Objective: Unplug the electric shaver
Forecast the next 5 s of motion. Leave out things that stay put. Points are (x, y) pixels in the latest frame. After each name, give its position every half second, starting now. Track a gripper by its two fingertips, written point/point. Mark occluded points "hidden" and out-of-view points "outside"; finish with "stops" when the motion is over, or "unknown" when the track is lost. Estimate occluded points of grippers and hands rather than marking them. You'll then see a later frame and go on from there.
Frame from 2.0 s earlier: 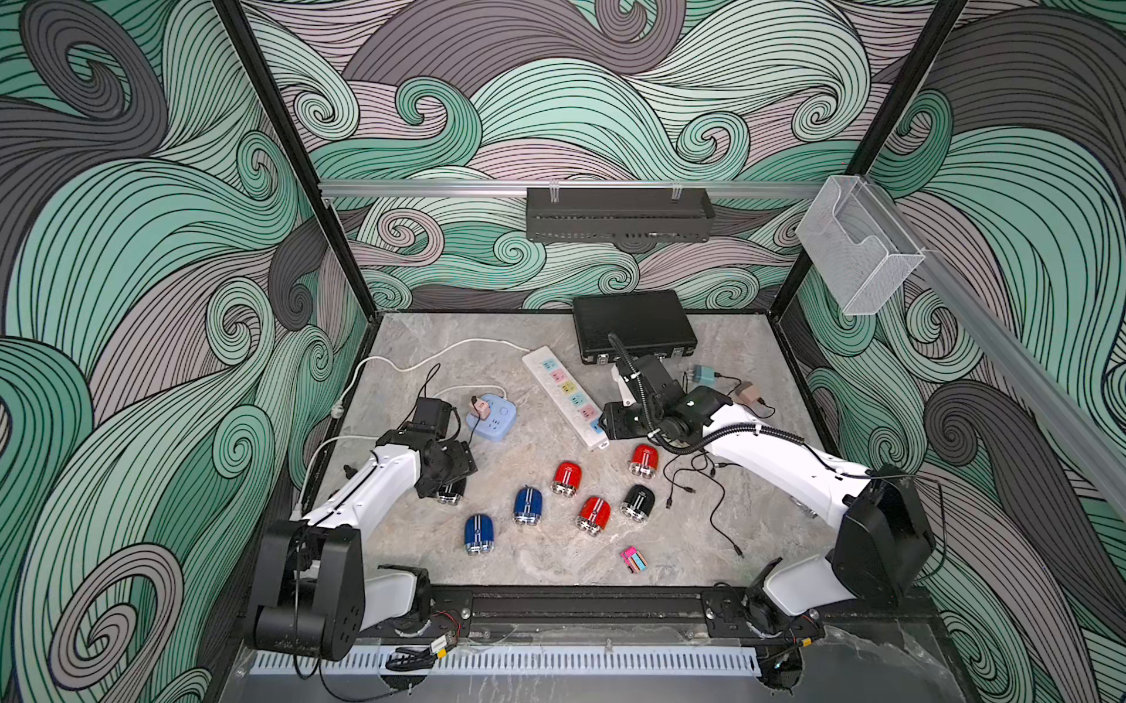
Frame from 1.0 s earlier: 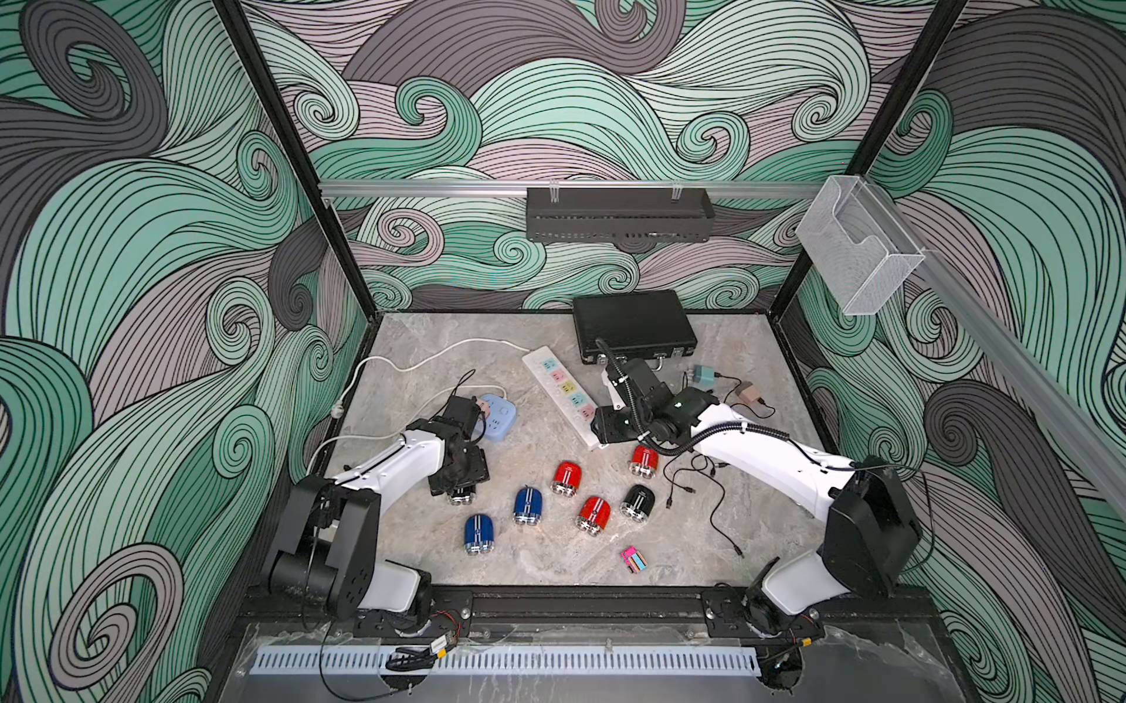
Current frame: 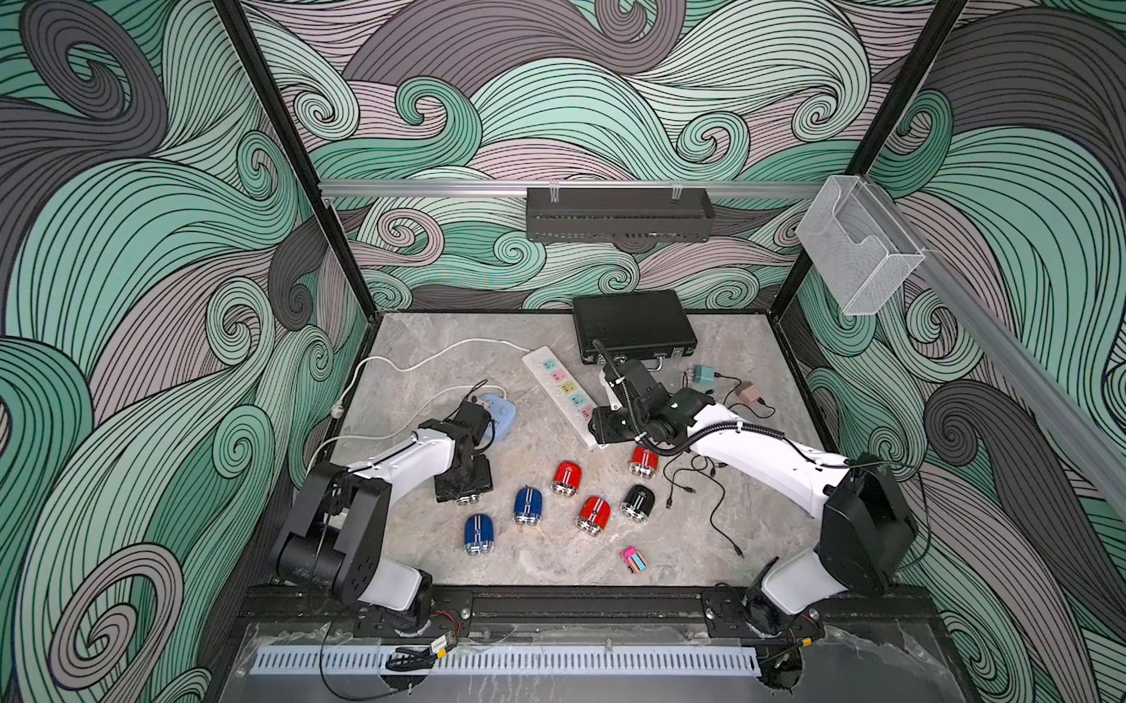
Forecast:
black electric shaver: (466, 487) (467, 485) (468, 483) (477, 475) (487, 469) stops
robot's left gripper: (454, 496)/(484, 489) (457, 495)/(481, 489) (459, 489)/(482, 484) (473, 476)/(495, 470) (485, 472)/(506, 467) stops
robot's right gripper: (590, 428)/(609, 425) (590, 429)/(609, 427) (579, 429)/(597, 428) (546, 423)/(562, 424) (513, 436)/(527, 437) (497, 431)/(510, 433) (484, 448)/(497, 449) (483, 450)/(493, 452) stops

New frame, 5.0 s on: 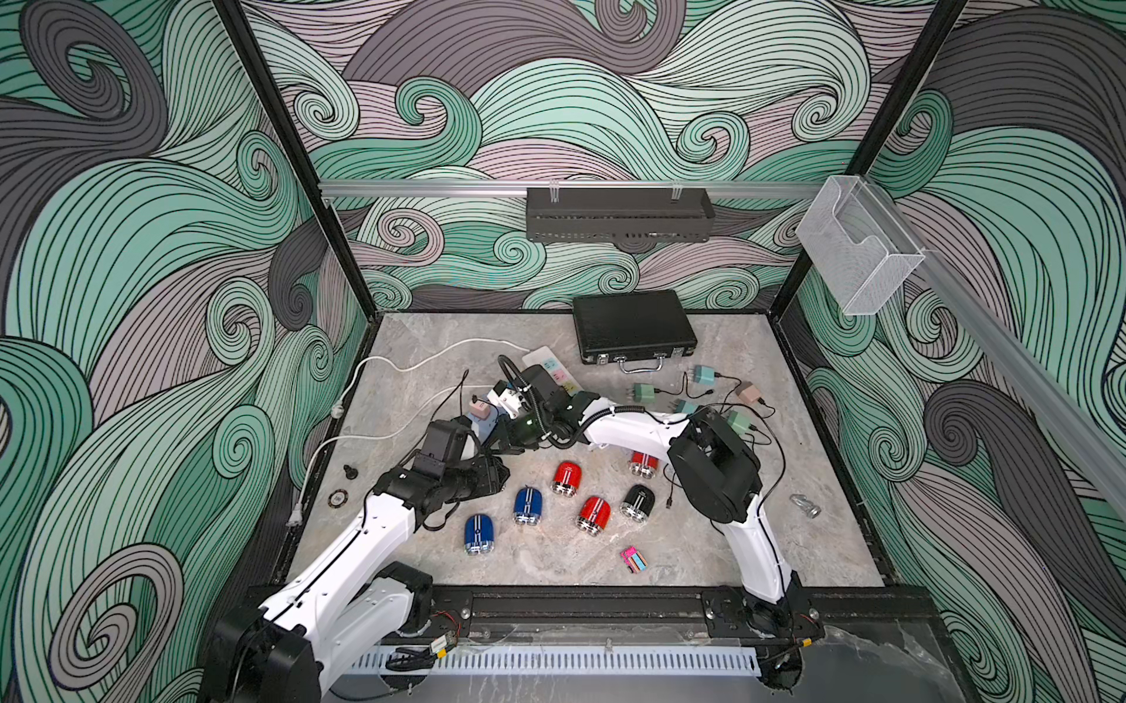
black electric shaver: (491, 476) (488, 476) (481, 478) (469, 480) (460, 480) stops
robot's left gripper: (485, 479)/(505, 474) (483, 482)/(504, 476) (472, 485)/(494, 479) (458, 483)/(481, 476) (448, 482)/(470, 473) (446, 480)/(468, 471) (448, 482)/(470, 474) (448, 483)/(469, 474) (444, 472)/(472, 461) (444, 453)/(471, 441) (447, 437)/(470, 420)
robot's right gripper: (483, 449)/(484, 449) (487, 431)/(489, 431) (496, 428)/(498, 428) (518, 428)/(519, 428) (526, 431)/(528, 432) (529, 439)/(531, 440) (529, 441)/(531, 441) (527, 441)/(535, 442) (528, 435)/(540, 436) (511, 425)/(529, 419) (494, 406)/(511, 395)

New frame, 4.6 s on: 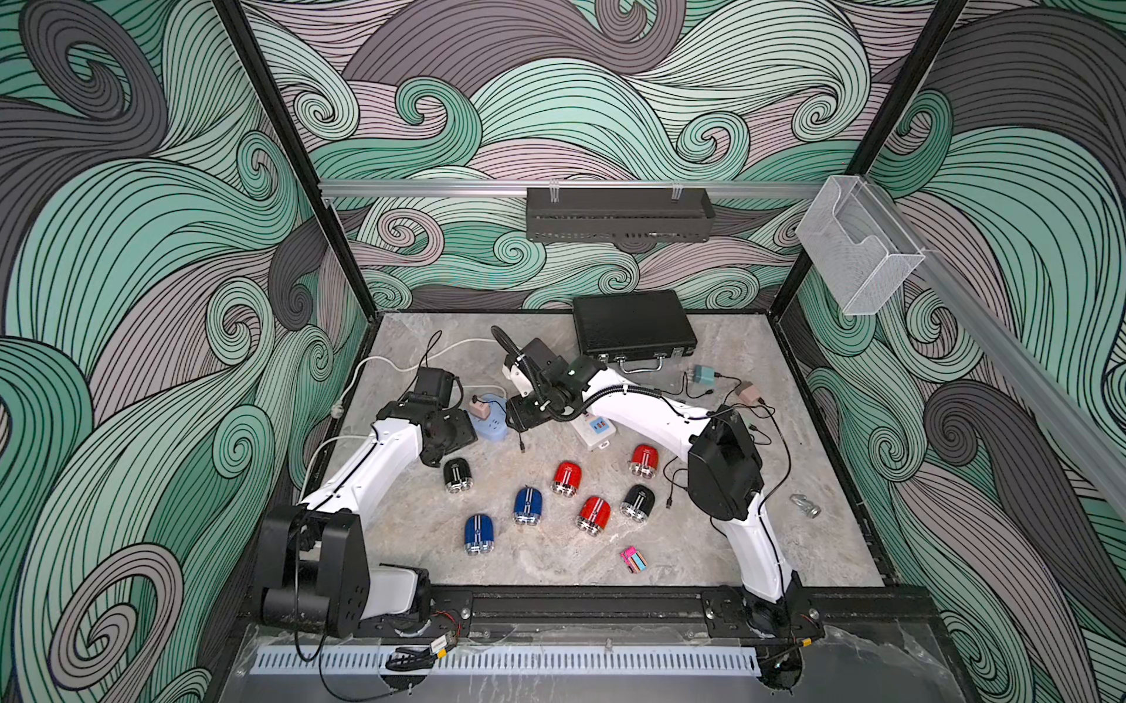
robot's left gripper: (443, 448)/(470, 435) (449, 436)/(470, 418) (453, 437)/(470, 418) (457, 444)/(474, 425) (460, 445)/(474, 429) stops
robot's right gripper: (509, 422)/(527, 415) (491, 410)/(508, 398) (477, 411)/(495, 394) (485, 409)/(501, 393) (478, 414)/(494, 398) (479, 415)/(494, 399) (477, 408)/(490, 394) (474, 410)/(485, 397) stops

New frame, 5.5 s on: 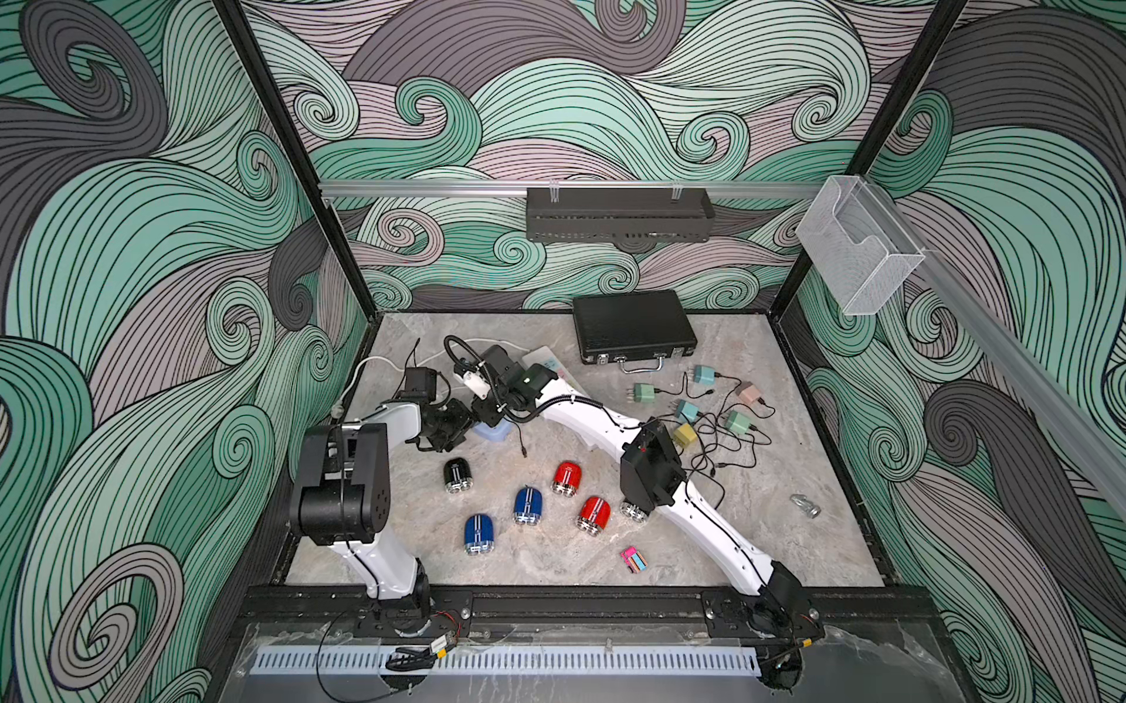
pink charger with black cable: hidden hidden hidden (536, 372) (609, 381) (675, 416) (690, 428) (706, 441) (718, 452) stops
robot's left gripper: (466, 438)/(480, 423) (467, 438)/(480, 423) (466, 438)/(481, 422) (468, 434)/(484, 420) (468, 408)/(486, 395) (479, 411)/(499, 400) (490, 413)/(510, 403) stops
robot's right gripper: (477, 410)/(484, 402) (477, 402)/(484, 394) (489, 395)/(497, 388) (528, 371)/(537, 364) (603, 375)/(614, 371) (673, 418)/(685, 417) (693, 444)/(703, 448) (701, 444)/(709, 450) (713, 445)/(719, 453) stops

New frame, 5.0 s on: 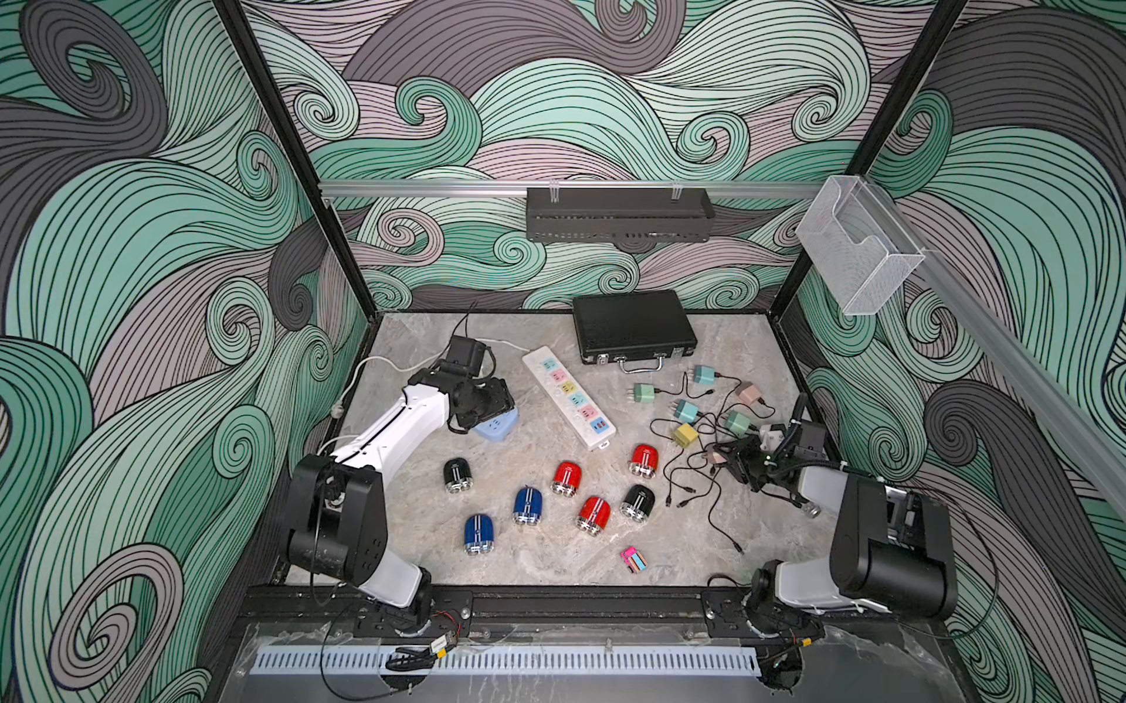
robot's left gripper: (488, 415)/(514, 403) (488, 415)/(514, 403) (487, 415)/(513, 404) (481, 417)/(513, 403) (466, 415)/(504, 397) (455, 406)/(494, 388) (436, 400)/(473, 378) (414, 399)/(453, 380) (391, 408)/(433, 392) (389, 410)/(430, 397) (408, 406)/(448, 398)
robot's right gripper: (715, 448)/(719, 457) (716, 446)/(723, 460) (717, 459)/(727, 476) (723, 460)/(740, 485) (733, 436)/(764, 469) (722, 414)/(762, 439) (720, 393)/(761, 414) (720, 385)/(762, 404) stops

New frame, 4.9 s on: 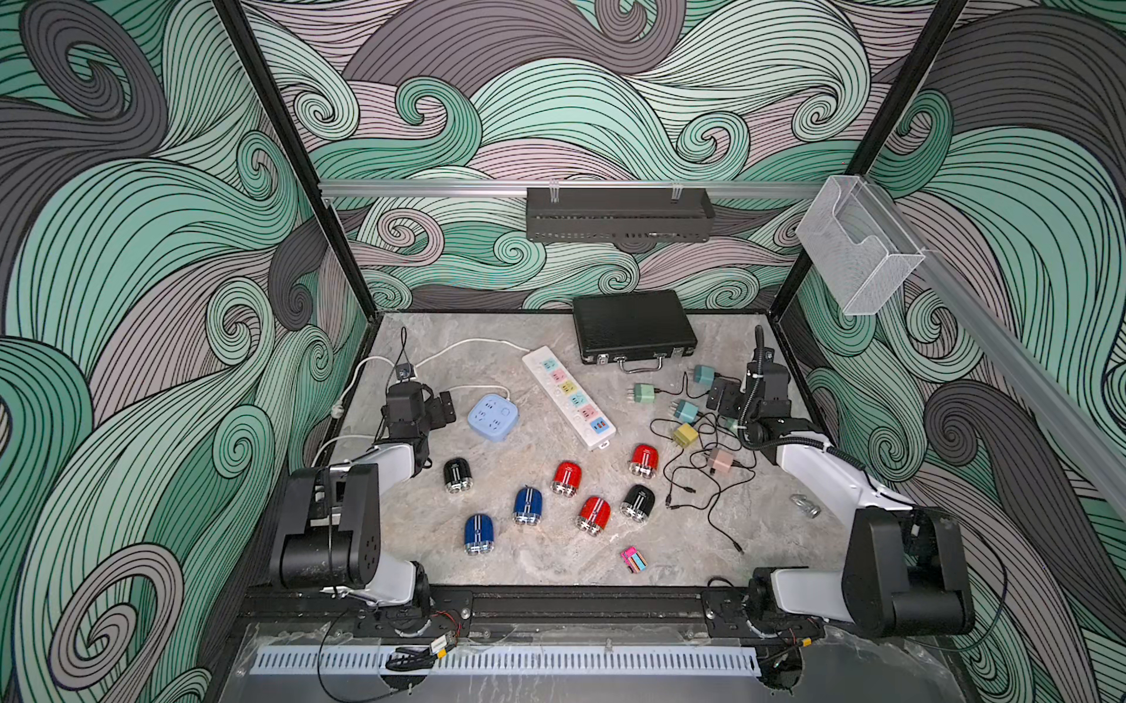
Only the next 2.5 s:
robot's right gripper: (716, 386)/(760, 397) (711, 398)/(755, 404) (701, 403)/(742, 404) stops

